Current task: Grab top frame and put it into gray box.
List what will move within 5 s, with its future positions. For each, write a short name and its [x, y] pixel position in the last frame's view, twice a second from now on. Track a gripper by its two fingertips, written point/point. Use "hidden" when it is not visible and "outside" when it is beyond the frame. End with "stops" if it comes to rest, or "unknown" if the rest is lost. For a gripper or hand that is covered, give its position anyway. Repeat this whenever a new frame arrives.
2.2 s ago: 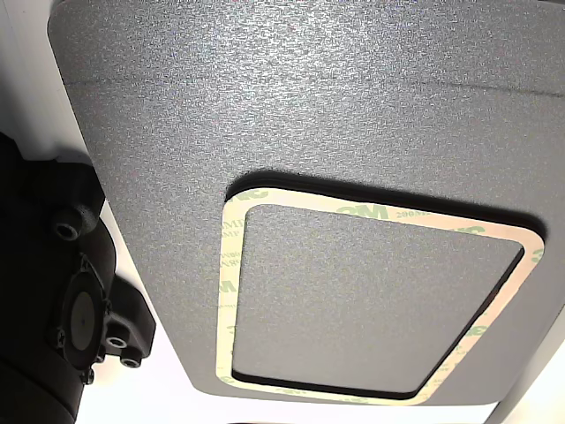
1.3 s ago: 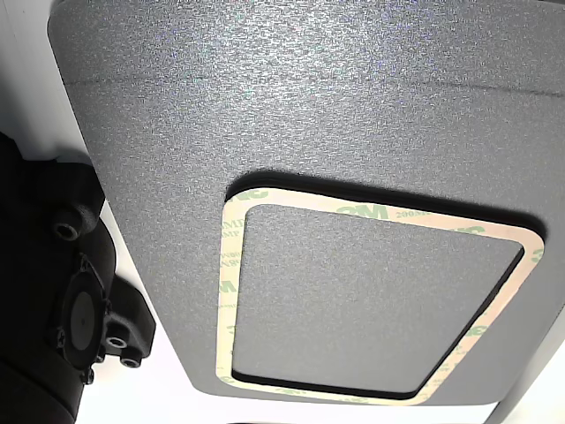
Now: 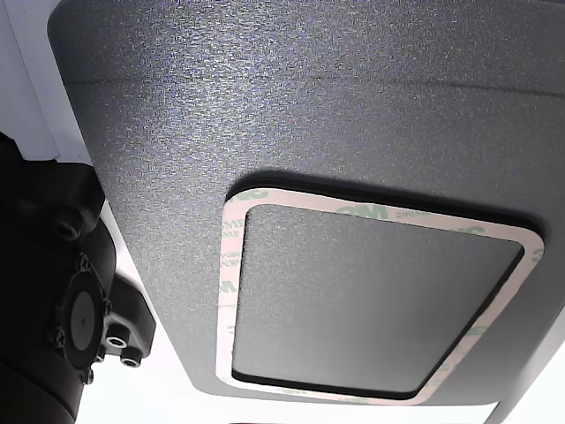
rectangular frame with 3M tape: [358, 298] [358, 298] [358, 298] [358, 298] [358, 298] [358, 298] [359, 310] [364, 340] [368, 370] [371, 389] hidden
black robot gripper: outside outside outside outside [483, 316]/[546, 337] [486, 313]/[538, 326] [490, 321]/[532, 328] [496, 346]/[530, 352] [501, 370]/[528, 375] [505, 385]/[527, 390] outside

